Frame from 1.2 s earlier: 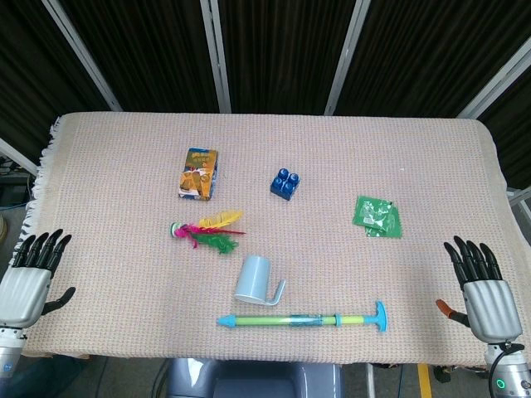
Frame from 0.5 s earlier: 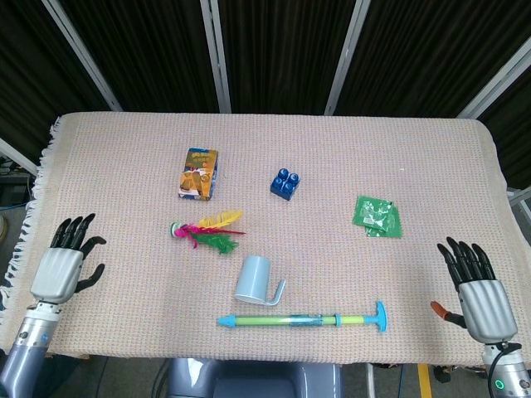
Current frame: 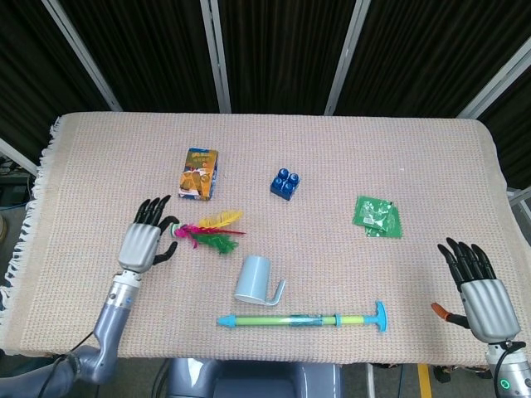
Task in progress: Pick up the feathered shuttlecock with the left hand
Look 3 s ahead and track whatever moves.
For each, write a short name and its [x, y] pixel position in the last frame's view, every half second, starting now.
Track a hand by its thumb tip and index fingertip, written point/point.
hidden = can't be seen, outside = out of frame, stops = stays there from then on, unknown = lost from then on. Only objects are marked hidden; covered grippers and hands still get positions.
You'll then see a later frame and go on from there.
feathered shuttlecock: [206, 231] [206, 231] [206, 231] [205, 233] [176, 240] [165, 232] [162, 220]
left robot hand: [176, 243]/[178, 222] [215, 235]/[218, 215] [226, 234]/[228, 217] [223, 230]/[222, 219] [184, 231]/[183, 226] [132, 240]/[118, 217] [80, 249]/[48, 204]
right robot hand: [432, 304]/[438, 245] [438, 303]/[446, 242] [439, 303]/[448, 242] [436, 303]/[444, 241] [432, 305]/[439, 244] [428, 306]/[433, 246] [424, 307]/[426, 247]

